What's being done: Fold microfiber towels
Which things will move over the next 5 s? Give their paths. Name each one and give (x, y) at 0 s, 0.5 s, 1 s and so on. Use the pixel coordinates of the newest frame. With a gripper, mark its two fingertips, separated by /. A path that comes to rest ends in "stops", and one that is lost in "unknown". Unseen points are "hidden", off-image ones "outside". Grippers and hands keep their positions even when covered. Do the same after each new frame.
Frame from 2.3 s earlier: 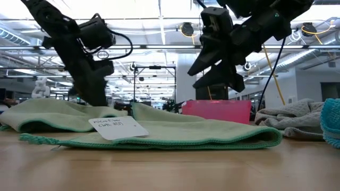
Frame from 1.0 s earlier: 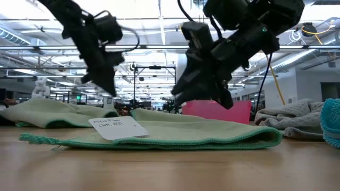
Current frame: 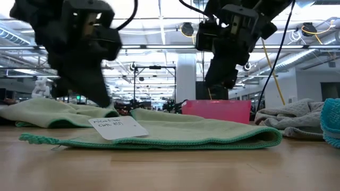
green microfiber towel with tag: (170, 131) (167, 134) (164, 137) (162, 139) (161, 139) (157, 139) (146, 138) (130, 119) (107, 132) (92, 138) (80, 138)
robot's left gripper: (110, 107)/(110, 107) (125, 147)/(125, 147) (86, 148)/(86, 147) (86, 93)/(86, 90) (88, 80)/(44, 59) (93, 148)/(72, 160) (85, 118)/(83, 118) (58, 68)/(57, 68) (25, 107)/(24, 107) outside outside
robot's right gripper: (207, 81)/(206, 85) (209, 77)/(209, 81) (223, 74)/(222, 79) (227, 72)/(228, 77) (226, 68)/(228, 74) (222, 70)/(224, 75) (223, 71)/(225, 76) (225, 76)/(227, 81) stops

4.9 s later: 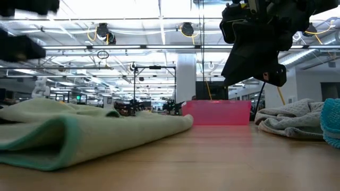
green microfiber towel with tag: (80, 138) (80, 138) (83, 142) (86, 146) (88, 148) stops
robot's left gripper: outside (106, 76)/(108, 68) (113, 121)/(126, 117) (123, 132)/(126, 131) (127, 116)/(140, 111) (130, 104)/(139, 99) (130, 101)/(136, 96) (143, 103)/(149, 97) (142, 111)/(144, 107) (144, 116)/(143, 113) (143, 119)/(143, 119)
robot's right gripper: (225, 78)/(227, 83) (224, 80)/(226, 84) (230, 87)/(231, 91) (241, 94)/(240, 98) (238, 97)/(237, 101) (222, 90)/(223, 94) (196, 91)/(199, 94) (203, 98)/(206, 101) (207, 101)/(211, 103) (211, 103)/(214, 105) (211, 104)/(215, 107)

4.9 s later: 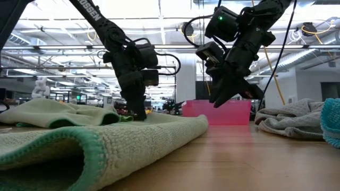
green microfiber towel with tag: (88, 149) (94, 144) (96, 142) (99, 138) stops
robot's left gripper: (144, 120)/(144, 119) (144, 100)/(144, 99) (146, 107)/(146, 107) (151, 106)/(151, 106) (143, 110)/(143, 109) (147, 119)/(148, 117) (148, 120)/(150, 114) (151, 120)/(156, 111) (155, 123)/(159, 117) (158, 122)/(158, 121) (154, 115)/(154, 115)
robot's right gripper: (212, 104)/(215, 106) (209, 104)/(212, 106) (206, 102)/(214, 108) (203, 105)/(216, 113) (201, 106)/(214, 114) (199, 105)/(212, 113) (200, 106)/(213, 113) (202, 107)/(215, 115) (207, 112)/(220, 120) (209, 112)/(223, 120) (208, 109)/(221, 117)

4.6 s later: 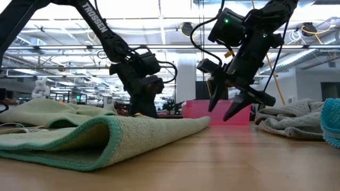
green microfiber towel with tag: (101, 138) (102, 138) (103, 137) (103, 137) (103, 137) (103, 137) (104, 136) (108, 133) (112, 131) stops
robot's left gripper: (157, 121)/(157, 121) (154, 113)/(154, 113) (155, 110)/(155, 110) (156, 110)/(156, 110) (154, 111)/(154, 110) (144, 113)/(144, 113) (140, 98)/(140, 98) (131, 91)/(131, 91) (126, 90)/(125, 89) (127, 91)/(126, 91) (125, 94)/(125, 94)
robot's right gripper: (210, 112)/(224, 120) (206, 109)/(221, 118) (201, 107)/(215, 121) (196, 103)/(207, 114) (195, 100)/(207, 110) (192, 113)/(205, 121) (188, 103)/(199, 111) (185, 83)/(192, 90) (182, 77)/(184, 83) (173, 90)/(174, 95) (170, 85)/(170, 85)

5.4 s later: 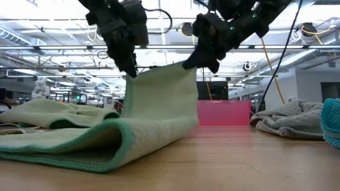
green microfiber towel with tag: (122, 125) (148, 113) (150, 108) (146, 109) (140, 114) (135, 118) (133, 120) (129, 127) (127, 131) stops
robot's left gripper: (135, 78)/(134, 78) (140, 64)/(140, 64) (120, 57)/(120, 57) (104, 68)/(104, 67) (84, 81)/(84, 80) (72, 100)/(70, 98) (70, 102)/(67, 99) (63, 103)/(52, 90) (97, 109)/(94, 103) (105, 99)/(103, 91) (122, 68)/(122, 60)
robot's right gripper: (183, 67)/(183, 67) (190, 61)/(190, 61) (182, 51)/(182, 51) (182, 60)/(182, 60) (178, 76)/(178, 76) (177, 89)/(177, 89) (184, 80)/(186, 90) (184, 50)/(188, 78) (183, 112)/(184, 118) (180, 107)/(181, 107) (201, 54)/(201, 54)

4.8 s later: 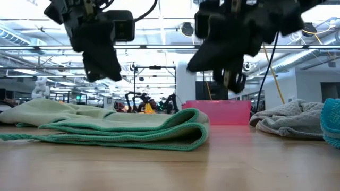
robot's left gripper: (118, 80)/(118, 72) (125, 62)/(125, 54) (124, 73)/(124, 65) (124, 74)/(123, 67) (134, 76)/(132, 69) (125, 93)/(125, 80) (128, 112)/(126, 100) (122, 121)/(119, 112) (121, 119)/(120, 114) (128, 95)/(127, 88) (126, 110)/(125, 97)
robot's right gripper: (191, 68)/(191, 68) (208, 48)/(208, 48) (210, 62)/(210, 62) (211, 69)/(213, 73) (208, 71)/(219, 82) (196, 76)/(213, 92) (194, 99)/(214, 115) (189, 115)/(209, 130) (190, 123)/(201, 133) (197, 130)/(198, 130) (196, 129)/(197, 130)

